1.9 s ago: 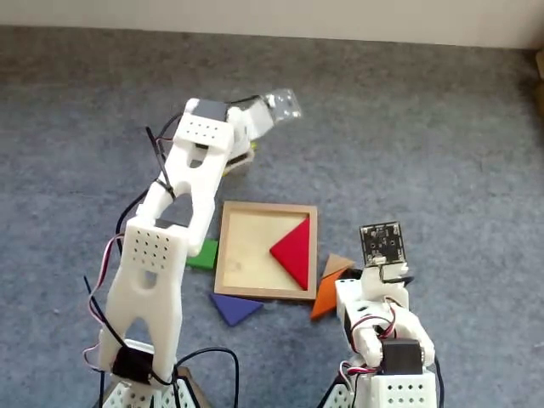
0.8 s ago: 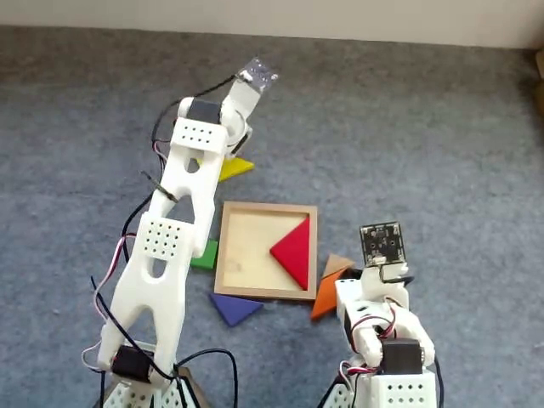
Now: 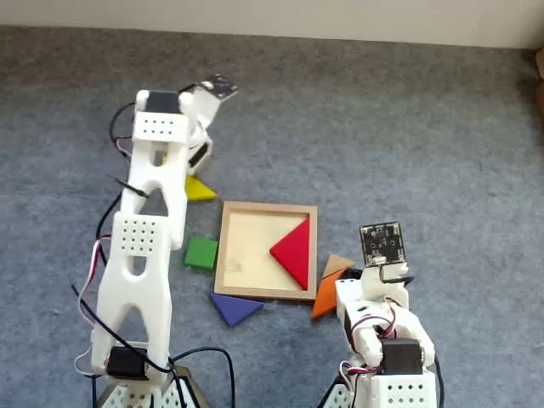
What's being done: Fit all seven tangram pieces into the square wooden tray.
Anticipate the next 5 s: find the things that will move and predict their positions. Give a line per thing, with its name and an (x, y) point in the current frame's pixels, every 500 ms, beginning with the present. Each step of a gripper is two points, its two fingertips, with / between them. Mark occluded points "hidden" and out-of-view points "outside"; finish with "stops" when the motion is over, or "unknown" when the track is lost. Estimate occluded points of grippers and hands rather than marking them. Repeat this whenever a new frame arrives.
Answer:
yellow triangle: (181, 187) (156, 208) (156, 208) (155, 210) (154, 212) hidden hidden (263, 206) (270, 222) stops
left gripper: (170, 167)/(192, 178) (146, 201)/(173, 211) (136, 185)/(173, 195) (142, 202)/(174, 209) (148, 215)/(174, 220) (167, 210)/(182, 217) (219, 200)/(224, 214) (254, 201)/(253, 219) (259, 211)/(258, 231) (251, 210)/(254, 233) (231, 212)/(243, 232)

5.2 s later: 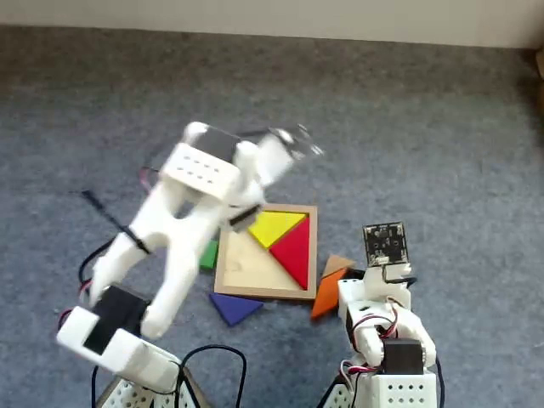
green square: (201, 253) (201, 253) (201, 253) (197, 249) hidden hidden (246, 259) (245, 259) (245, 257) hidden hidden
left gripper: (223, 212)/(238, 231) (172, 236)/(203, 250) (180, 252)/(212, 268) (184, 253)/(210, 265) (201, 253)/(224, 265) (226, 253)/(248, 267) (237, 260)/(261, 277) (234, 250)/(257, 265) (230, 246)/(253, 261) (229, 285)/(252, 303) (224, 308)/(246, 329)

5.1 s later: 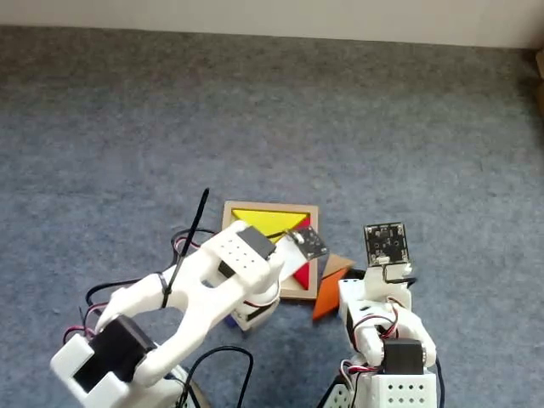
purple triangle: (235, 308) (227, 306) (217, 310) (204, 317) (199, 319) (195, 317) (185, 313) (178, 309) stops
light blue triangle: hidden hidden hidden hidden hidden hidden hidden (348, 301) hidden hidden (348, 317)
left gripper: (223, 313)/(245, 334) (223, 308)/(243, 323) (228, 298)/(245, 311) (219, 296)/(236, 308) (193, 312)/(215, 326) (186, 319)/(206, 332) (175, 301)/(193, 310) (162, 282)/(178, 288) (159, 284)/(174, 290) stops
right gripper: (350, 273)/(362, 271) (350, 273)/(362, 271) (350, 273)/(362, 271) (350, 273)/(362, 271) (350, 273)/(362, 271) (350, 273)/(362, 271) (353, 271)/(364, 269) (352, 277)/(363, 276) (340, 293)/(355, 291) (334, 298)/(351, 294) (336, 298)/(354, 295)

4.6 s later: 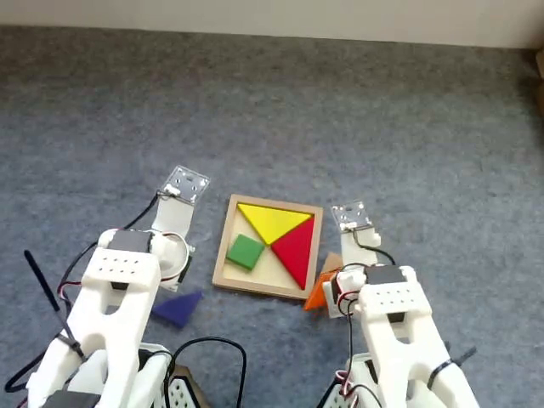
orange parallelogram: (325, 289) (325, 289) (325, 289) (324, 289) (324, 290) (324, 292) (323, 293) (321, 293) (320, 293) (316, 280) (287, 253)
right gripper: (333, 298)/(351, 294) (337, 298)/(355, 295) (338, 279)/(360, 277) (322, 285)/(347, 280) (305, 291)/(333, 284) (312, 288)/(339, 283) (314, 285)/(340, 282) (312, 283)/(338, 279) (309, 281)/(336, 277) (309, 267)/(327, 265) (280, 247)/(297, 248)

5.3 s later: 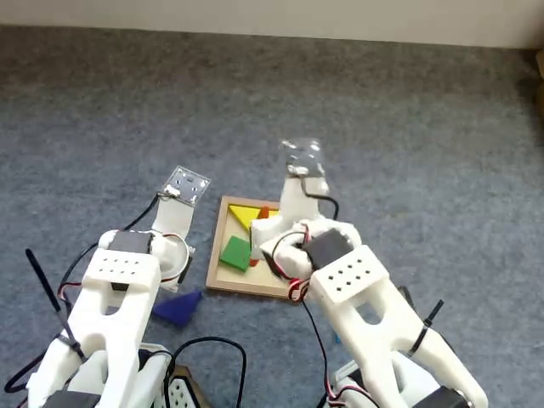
green square: (238, 253) (238, 253) (238, 253) (238, 253) (238, 253) (238, 253) (237, 251) (237, 248) (236, 246) stops
orange parallelogram: (260, 236) (260, 249) (262, 261) (260, 262) (260, 262) (260, 262) hidden hidden hidden hidden (270, 275)
right gripper: (258, 239)/(273, 242) (254, 243)/(270, 251) (256, 248)/(275, 254) (258, 247)/(280, 250) (277, 255)/(298, 254) (260, 232)/(281, 231) (254, 251)/(274, 248) (248, 270)/(268, 265) (245, 276)/(263, 271) (244, 264)/(262, 258) (244, 251)/(261, 246)

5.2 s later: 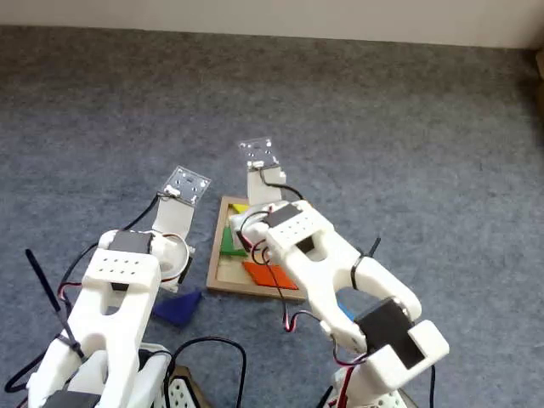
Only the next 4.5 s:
green square: (235, 241) (235, 243) (236, 250) (244, 255) hidden (247, 250) stops
right gripper: (244, 246)/(261, 241) (246, 242)/(263, 239) (240, 245)/(257, 240) (238, 236)/(255, 232) (221, 258)/(238, 253) (233, 239)/(250, 237) (237, 234)/(254, 232) (270, 246)/(288, 243) (300, 250)/(320, 252) (305, 246)/(330, 257)

